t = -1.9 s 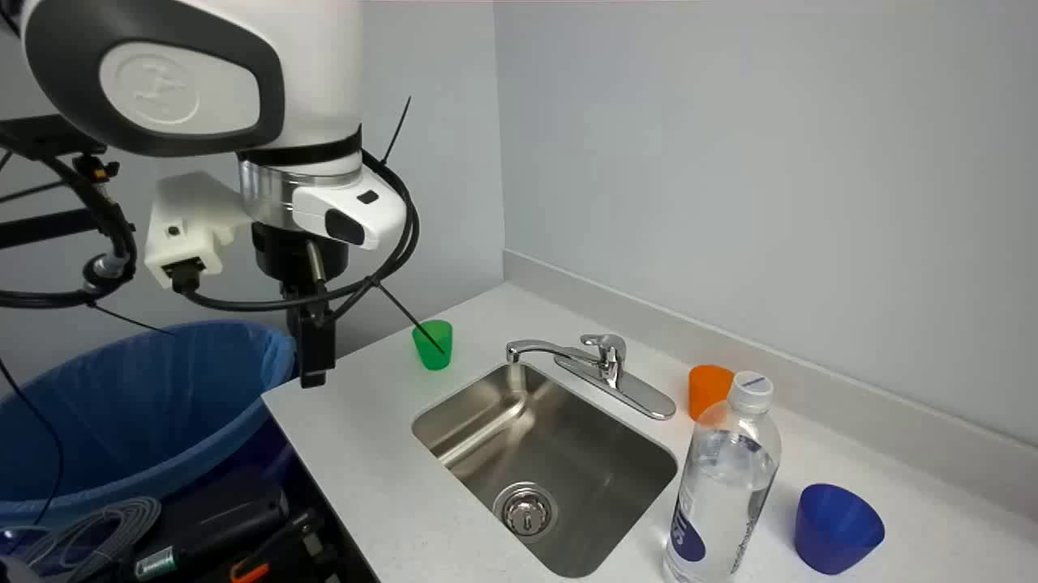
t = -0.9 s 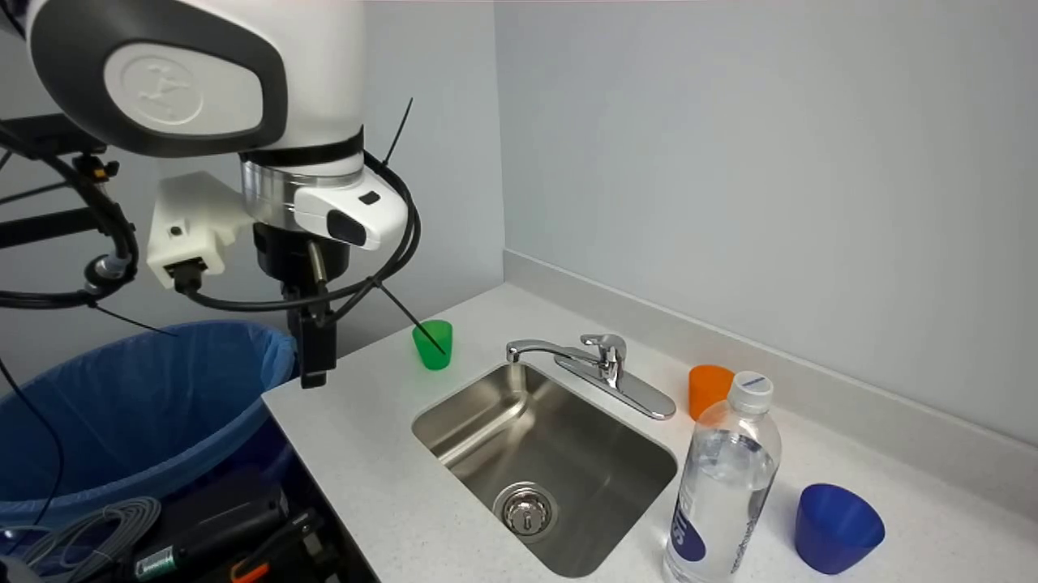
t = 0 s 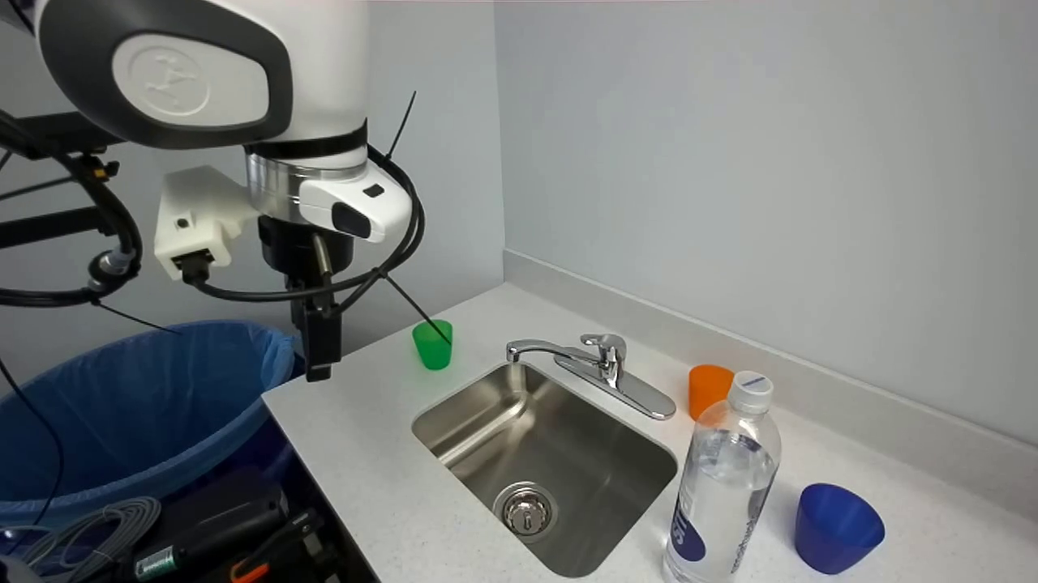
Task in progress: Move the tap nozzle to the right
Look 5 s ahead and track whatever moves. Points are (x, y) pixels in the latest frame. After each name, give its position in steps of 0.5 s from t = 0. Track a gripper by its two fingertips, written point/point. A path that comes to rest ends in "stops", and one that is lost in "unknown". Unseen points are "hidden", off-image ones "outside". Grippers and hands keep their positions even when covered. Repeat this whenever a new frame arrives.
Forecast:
gripper: (319, 376)/(305, 325) (364, 368)/(346, 321) (444, 347)/(421, 306) (486, 324)/(461, 290) (505, 316)/(477, 288) (504, 327)/(477, 300) (491, 340)/(465, 314) (490, 342)/(475, 326) (495, 336)/(494, 336) (514, 341)/(514, 341) (540, 356)/(540, 356)

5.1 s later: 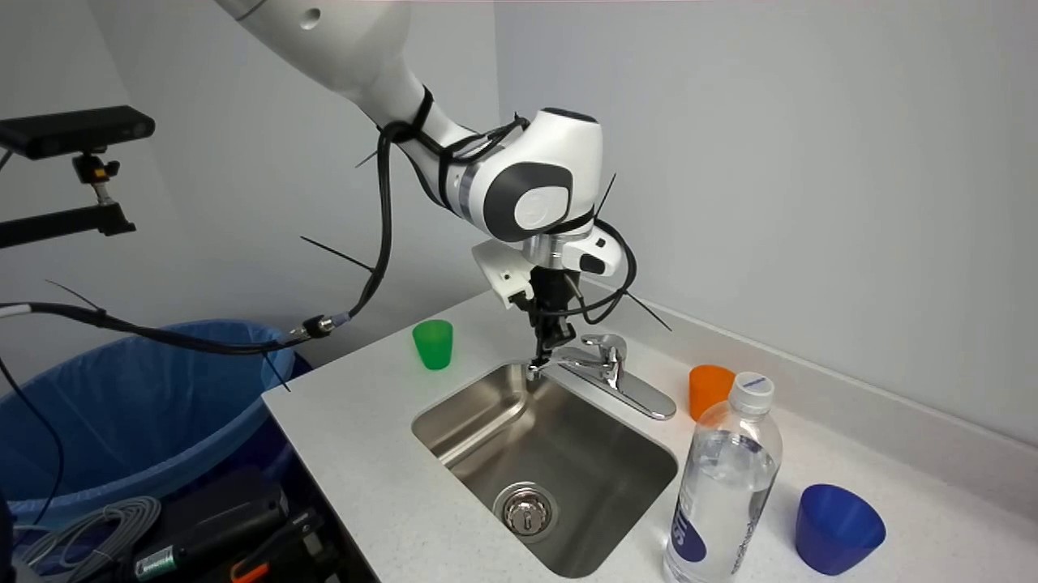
chrome tap nozzle: (564, 360) (596, 379) (608, 384) stops
gripper: (544, 359)/(544, 358) (580, 378)/(580, 378) (594, 386)/(593, 386) stops

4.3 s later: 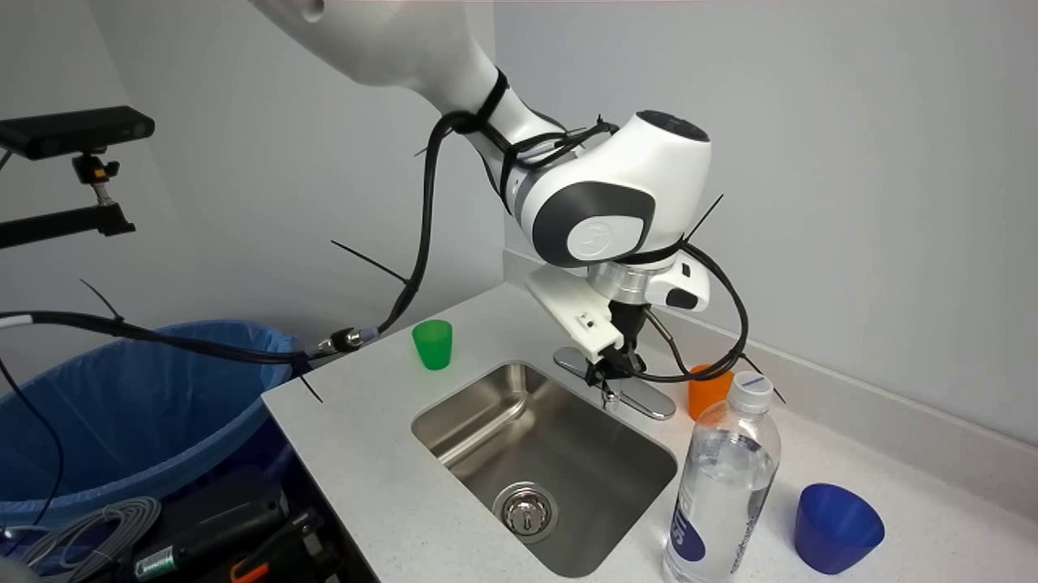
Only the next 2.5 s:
gripper: (593, 384)/(593, 383) (594, 384)/(593, 383) (594, 381)/(594, 381) (595, 381)/(594, 380) (595, 384)/(581, 368) (596, 385)/(562, 348)

